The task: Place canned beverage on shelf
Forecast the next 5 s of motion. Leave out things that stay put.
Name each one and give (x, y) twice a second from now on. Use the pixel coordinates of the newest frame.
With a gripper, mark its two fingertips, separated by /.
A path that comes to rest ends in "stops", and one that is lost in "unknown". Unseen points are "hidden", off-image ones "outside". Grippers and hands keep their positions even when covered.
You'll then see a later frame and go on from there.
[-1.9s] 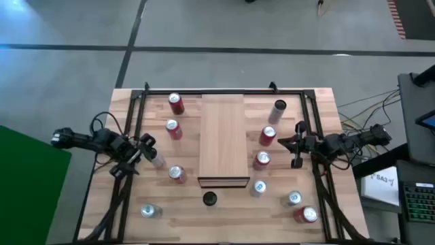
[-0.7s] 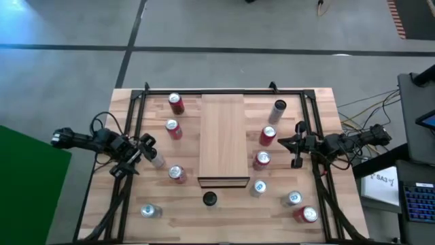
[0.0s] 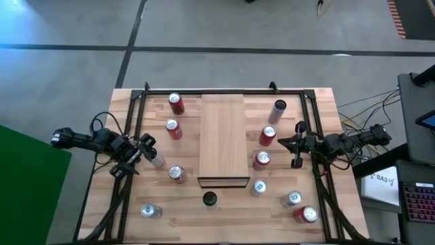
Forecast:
robot's left gripper: (152, 162)/(142, 174) (150, 156)/(141, 168) (153, 138)/(146, 151) (177, 140)/(173, 153) (170, 130)/(172, 141) (174, 132)/(176, 143) (177, 118)/(182, 129) (173, 115)/(178, 125) (171, 111)/(177, 121) (173, 120)/(180, 129) (169, 117)/(178, 127)
robot's right gripper: (274, 143)/(274, 143) (274, 143)/(274, 143) (276, 142)/(276, 142) (277, 137)/(277, 137) (267, 139)/(267, 139) stops

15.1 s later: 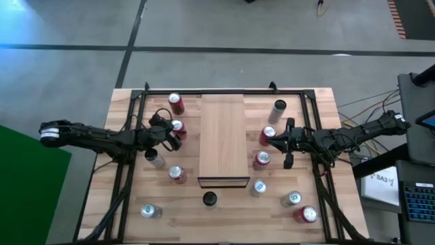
red soda can: (179, 130) (179, 128) (179, 121) (183, 113) (193, 110) (203, 109) (212, 109) (212, 111) (211, 113) stops
robot's left gripper: (176, 121)/(184, 130) (177, 119)/(185, 129) (176, 111)/(185, 121) (180, 101)/(188, 112) (191, 99)/(199, 110) (204, 96)/(212, 108) (210, 98)/(218, 110) (210, 100)/(217, 112) (209, 103)/(217, 114) stops

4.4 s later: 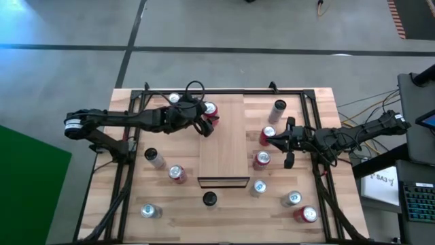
robot's left gripper: (208, 104)/(216, 115) (208, 103)/(217, 116) (206, 101)/(215, 115) (202, 101)/(211, 115) (204, 120)/(209, 136) (201, 132)/(204, 142) (209, 130)/(209, 130) (211, 125)/(211, 125) (212, 122)/(212, 122) (212, 117)/(212, 117) (214, 120)/(214, 120)
robot's right gripper: (265, 140)/(265, 140) (265, 140)/(265, 140) (265, 140)/(265, 140) (265, 139)/(265, 139) (257, 140)/(257, 140) stops

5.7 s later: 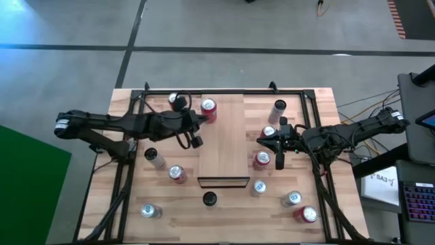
red soda can: (209, 111) (209, 111) (209, 111) (209, 111) (209, 111) (209, 111) (209, 111) (209, 109) (209, 106) (209, 104) (209, 102)
robot's left gripper: (208, 117)/(208, 117) (205, 110)/(205, 110) (202, 102)/(202, 102) (201, 105)/(201, 105) (198, 117)/(198, 117) (202, 124)/(202, 124) (203, 123)/(203, 123) (204, 121)/(204, 121) (209, 121)/(209, 121) (210, 113)/(210, 113) (211, 109)/(211, 109)
robot's right gripper: (256, 141)/(256, 141) (256, 141)/(256, 141) (256, 140)/(256, 140) (244, 122)/(244, 122) (230, 118)/(230, 118) (218, 118)/(218, 118) (213, 115)/(213, 115) (215, 108)/(215, 108) (220, 109)/(220, 109) (230, 113)/(230, 113) (231, 114)/(231, 114)

